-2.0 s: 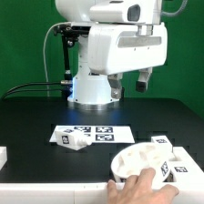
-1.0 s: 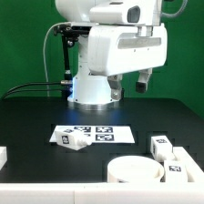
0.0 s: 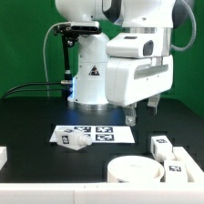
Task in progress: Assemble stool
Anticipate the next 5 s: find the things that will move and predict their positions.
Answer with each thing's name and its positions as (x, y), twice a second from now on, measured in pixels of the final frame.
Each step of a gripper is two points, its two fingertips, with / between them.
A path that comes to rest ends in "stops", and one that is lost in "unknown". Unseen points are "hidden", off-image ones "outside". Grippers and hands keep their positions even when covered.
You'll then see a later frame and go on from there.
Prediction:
white stool leg: (162, 148) (162, 148) (162, 148) (159, 146) (153, 143) (147, 139) (144, 135) (151, 133) (149, 134) (142, 138) (150, 137)
gripper: (133, 124)/(149, 116) (145, 129)/(166, 122) (149, 132)/(171, 125) (153, 149)/(176, 142) (153, 152)/(173, 146) (144, 144)/(155, 140) (142, 135)/(148, 131) (157, 134)/(154, 130) (158, 134)/(150, 131) (150, 137)/(137, 134) (159, 136)/(145, 135)

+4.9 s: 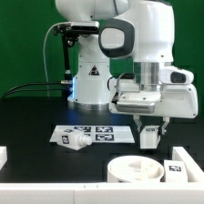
gripper: (159, 135)/(145, 134) (158, 136)/(144, 135) (165, 129)/(137, 126) (175, 117)/(144, 116) (183, 60)/(150, 65) (182, 66)/(150, 71) (183, 80)/(151, 83) (181, 78)/(150, 80) (187, 85)/(166, 87) (180, 93)/(167, 94) (188, 124)/(182, 115)

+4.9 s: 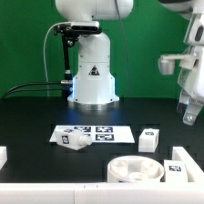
white stool leg: (176, 173) (176, 173) (176, 173) (176, 173) (176, 173) (177, 172) (176, 172) (176, 169) (171, 165) (164, 161) (163, 162)
gripper: (187, 120)/(181, 112) (187, 126)/(181, 117) (179, 155)/(170, 141) (180, 162)/(171, 147) (180, 170)/(170, 154) (178, 166)/(169, 151) (178, 165)/(169, 150) (177, 163)/(170, 149) (171, 154)/(164, 142) (150, 154)/(144, 143) (142, 154)/(136, 143)

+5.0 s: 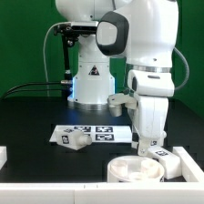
white stool leg: (163, 162) (163, 162) (163, 162) (163, 162) (163, 162) (163, 162) (156, 153) (143, 142) (131, 134) (107, 132) (80, 141)
gripper: (142, 154)/(136, 143) (155, 151)/(157, 140) (147, 149)/(164, 142) (137, 152)/(162, 145) (138, 158)/(164, 150) (142, 157)/(161, 151) (143, 154)/(157, 151) (123, 134)/(136, 131) (122, 132)/(135, 129) (85, 127)/(100, 124) (65, 134)/(79, 131)

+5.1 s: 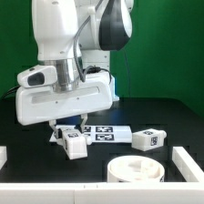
round white stool seat: (136, 172) (136, 172) (136, 172) (136, 172) (136, 172) (136, 172) (136, 172) (136, 172) (136, 172) (141, 172) (156, 172)
white stool leg: (74, 143) (58, 152) (52, 156) stops
gripper: (61, 137)/(75, 134) (36, 149)/(51, 146) (32, 148)/(62, 141) (83, 138)/(117, 131) (99, 144)/(132, 138) (118, 154)/(147, 144) (139, 160)/(160, 150) (150, 165)/(169, 153) (144, 171)/(165, 160) (147, 172)/(160, 165) (163, 171)/(167, 164)

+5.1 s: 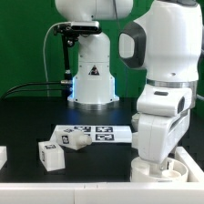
gripper: (164, 171)/(168, 164) (165, 172)/(169, 165) (165, 172)/(169, 165) (163, 161)/(180, 150) (155, 158)/(182, 151) (143, 142)/(177, 141) (136, 141)/(168, 142) (134, 141)/(164, 143) (123, 134)/(150, 138) (130, 137)/(152, 143) (128, 135)/(148, 141)

